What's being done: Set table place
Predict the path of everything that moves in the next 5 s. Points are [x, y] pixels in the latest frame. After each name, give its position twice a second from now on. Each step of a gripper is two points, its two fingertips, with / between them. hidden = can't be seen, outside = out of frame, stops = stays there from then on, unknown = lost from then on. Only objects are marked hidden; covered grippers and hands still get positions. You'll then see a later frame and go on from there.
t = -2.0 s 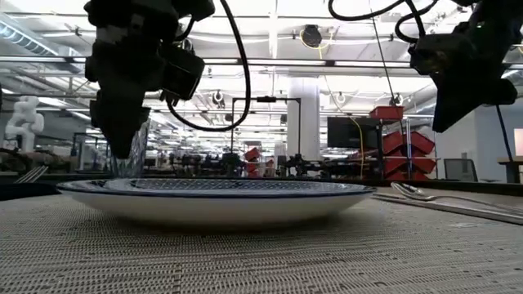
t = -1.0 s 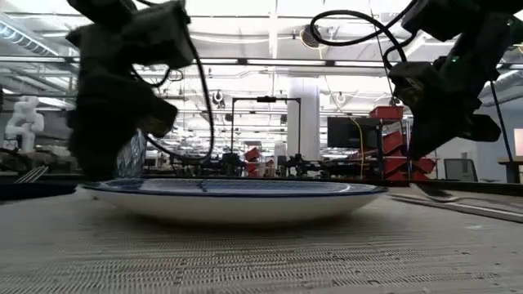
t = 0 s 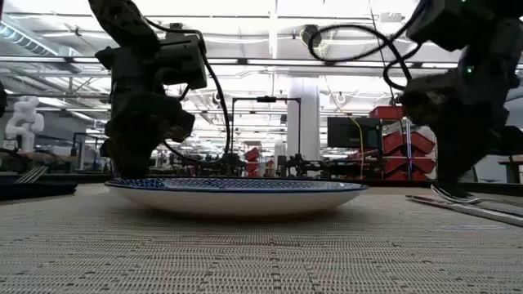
silver spoon: [471, 198] [474, 197] [477, 197] [481, 197] [483, 198] [482, 198] [482, 198] [480, 198] [478, 198] [475, 198] [472, 198]
right gripper: [445, 194]/[440, 192] [439, 199]/[433, 197] [433, 202]/[427, 200] [428, 202]/[423, 199] [436, 199]/[431, 196] [462, 194]/[457, 191] [489, 188]/[483, 185] [484, 190]/[479, 188] [480, 192]/[474, 190] [475, 193]/[469, 190] [467, 187]/[461, 184]

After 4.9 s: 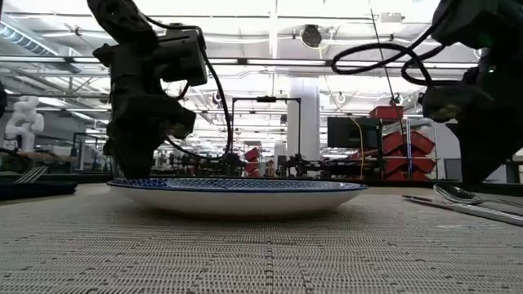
clear faceted drinking glass: hidden [129, 145] [129, 145] [129, 145] [129, 145] [137, 144] [145, 144] [236, 128] [293, 140] [282, 143] [284, 141]
left gripper: [134, 187]/[141, 186] [154, 172]/[159, 171] [201, 115]/[204, 114] [182, 105]/[185, 104] [146, 111]/[156, 110] [151, 124]/[158, 122] [156, 137]/[159, 134] [247, 121]/[248, 118] [302, 134]/[302, 130] [287, 142]/[288, 138] [287, 88]/[294, 80]
right gripper: [470, 191]/[464, 189] [456, 170]/[450, 167] [429, 147]/[424, 143] [391, 93]/[387, 91] [354, 27]/[351, 21] [367, 25]/[365, 19] [381, 22]/[378, 18] [423, 20]/[420, 16] [439, 26]/[436, 22] [435, 29]/[431, 25] [418, 30]/[411, 22]

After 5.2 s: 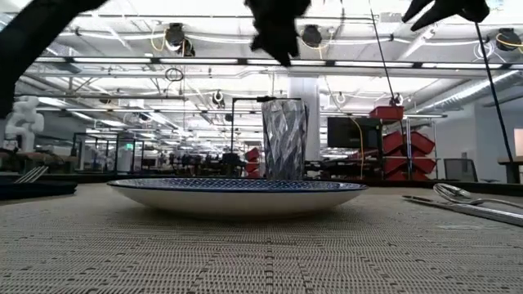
clear faceted drinking glass: [285, 140] [285, 140] [285, 140] [289, 138] [300, 133] [350, 128] [404, 139] [397, 145] stops
left gripper: [288, 67]/[296, 57] outside outside outside [225, 14]/[233, 4] [225, 10]/[232, 1] [225, 10]/[231, 0] [225, 11]/[231, 0] [225, 11]/[231, 0] outside outside
right gripper: [412, 30]/[403, 21] [365, 66]/[357, 58] [318, 101]/[311, 96] [312, 121]/[304, 116] [316, 132]/[307, 129] [366, 124]/[359, 121] [412, 137]/[407, 133] [405, 132]/[400, 128] [395, 79]/[392, 71] [387, 20]/[387, 5] outside

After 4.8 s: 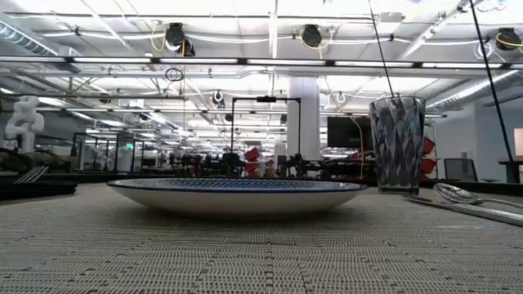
left gripper: outside [137, 29]/[140, 7] [130, 88]/[130, 65] [131, 90]/[130, 74] [127, 90]/[123, 78] [127, 89]/[125, 82] stops
right gripper: outside [458, 8]/[466, 0] [418, 21]/[427, 4] [418, 29]/[426, 12] [425, 65]/[438, 48] [427, 74]/[440, 59] stops

